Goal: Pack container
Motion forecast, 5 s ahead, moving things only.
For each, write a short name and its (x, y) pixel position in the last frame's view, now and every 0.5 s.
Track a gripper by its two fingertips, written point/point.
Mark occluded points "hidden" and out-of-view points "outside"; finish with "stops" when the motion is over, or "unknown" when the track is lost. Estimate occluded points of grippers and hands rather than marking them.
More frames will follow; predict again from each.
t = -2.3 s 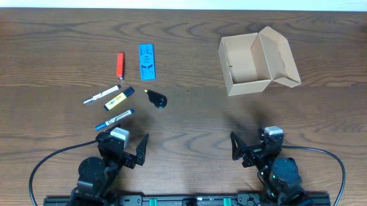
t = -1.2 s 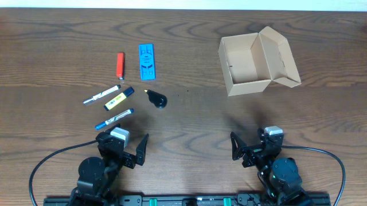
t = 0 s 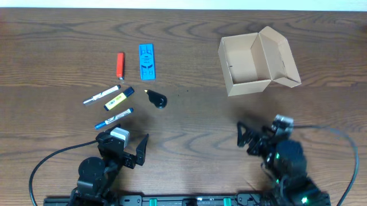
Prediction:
open cardboard box: (258, 62) (258, 62) (253, 62) (239, 62) (224, 62) (209, 62) (200, 64) (200, 69) stops
robot's right gripper: (240, 121)/(264, 126) (244, 84)/(267, 99) (238, 77)/(258, 95) (248, 86)/(248, 86) (240, 81)/(240, 81) (231, 79)/(231, 79) (228, 80)/(228, 80) (212, 83)/(237, 84) (217, 82)/(244, 80) (224, 99)/(253, 89) (240, 124)/(271, 111)

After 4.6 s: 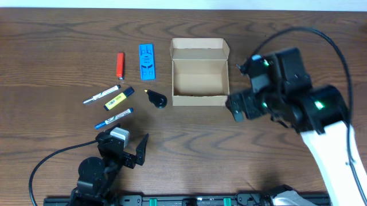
blue rectangular eraser: (147, 62) (147, 62) (147, 62) (147, 62) (147, 62) (147, 62) (146, 62) (143, 64) (142, 39) (186, 75) (197, 79)
robot's left gripper: (121, 124)/(147, 134) (116, 121)/(144, 129) (101, 89)/(134, 95) (129, 64)/(155, 70) (131, 63)/(154, 66) (134, 53)/(157, 55) (138, 59)/(153, 60) (137, 61)/(149, 62) (136, 34)/(150, 39) (186, 62)/(191, 75) (201, 71)/(201, 84)
robot's right gripper: (228, 105)/(258, 94) (241, 125)/(272, 112) stops

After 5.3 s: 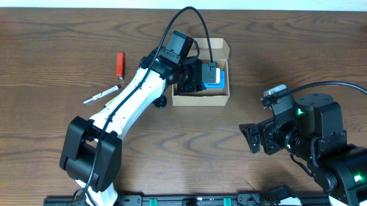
blue rectangular eraser: (204, 81) (204, 87) (201, 89) (198, 92) stops
small red stapler: (120, 66) (120, 66) (120, 66) (120, 66) (120, 66) (120, 66) (121, 64) (123, 61) (124, 59) hidden hidden
robot's left gripper: (205, 72)/(205, 85) (204, 80)/(203, 93) (202, 77)/(202, 93) (200, 66)/(203, 87) (114, 28)/(136, 42) (109, 55)/(128, 62) (114, 66)/(132, 71) (122, 68)/(125, 69) (129, 44)/(133, 46) (194, 57)/(195, 61) (201, 75)/(200, 79)

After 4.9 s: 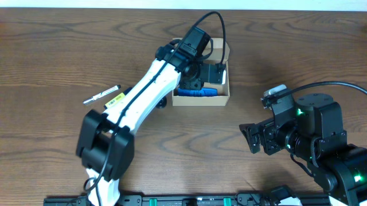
open cardboard box: (200, 72) (200, 72) (200, 72) (200, 71) (200, 71) (200, 72) (199, 73) (197, 73) (192, 68) stops
blue rectangular eraser: (197, 92) (197, 92) (197, 92) (196, 90) (196, 90) (195, 91) (195, 93) (194, 92) (191, 88) stops
small red stapler: hidden hidden hidden (193, 74) (193, 74) (194, 76) (196, 82) (197, 85) (193, 79) stops
black correction tape dispenser: (157, 98) (157, 98) (157, 98) (157, 98) (157, 98) (155, 99) (150, 100) (147, 101) stops
robot's left gripper: (201, 75)/(201, 78) (194, 71)/(194, 75) (192, 65)/(191, 77) (193, 64)/(193, 80) (174, 50)/(184, 65) (169, 72)/(179, 79) (172, 77)/(173, 78) (168, 77)/(169, 77) (164, 76)/(165, 76) (157, 76)/(171, 76) (143, 57)/(172, 61)

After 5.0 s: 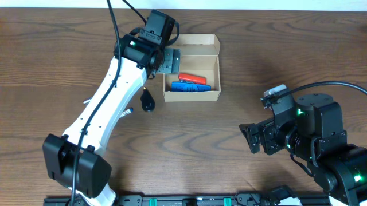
robot's left gripper: (142, 58)/(171, 63) (124, 74)/(151, 74) (129, 93)/(155, 93) (132, 100)/(157, 100) (139, 98)/(164, 100) (141, 101)/(159, 101) (141, 100)/(154, 100) (142, 100)/(152, 100) (137, 97)/(147, 97) (149, 52)/(159, 54) (189, 68)/(195, 75)

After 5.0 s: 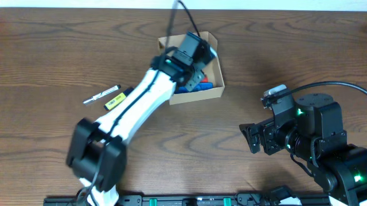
yellow highlighter with dark cap: (119, 98) (119, 98) (119, 98) (119, 98) (119, 98) (119, 98) (119, 98) (119, 98) (119, 99) (120, 98) (119, 89)
white marker with blue cap: hidden hidden (114, 118) (114, 118) (114, 118) (114, 118) (114, 118) (114, 118) (114, 118) (115, 121) (120, 136)
robot's left gripper: (189, 68)/(195, 75) (186, 74)/(189, 82) (178, 71)/(182, 82) (175, 62)/(183, 79) (146, 51)/(163, 64) (102, 71)/(119, 75) (111, 90)/(126, 95) (115, 90)/(127, 95) (118, 95)/(129, 99) (121, 95)/(127, 98) (121, 87)/(125, 88)

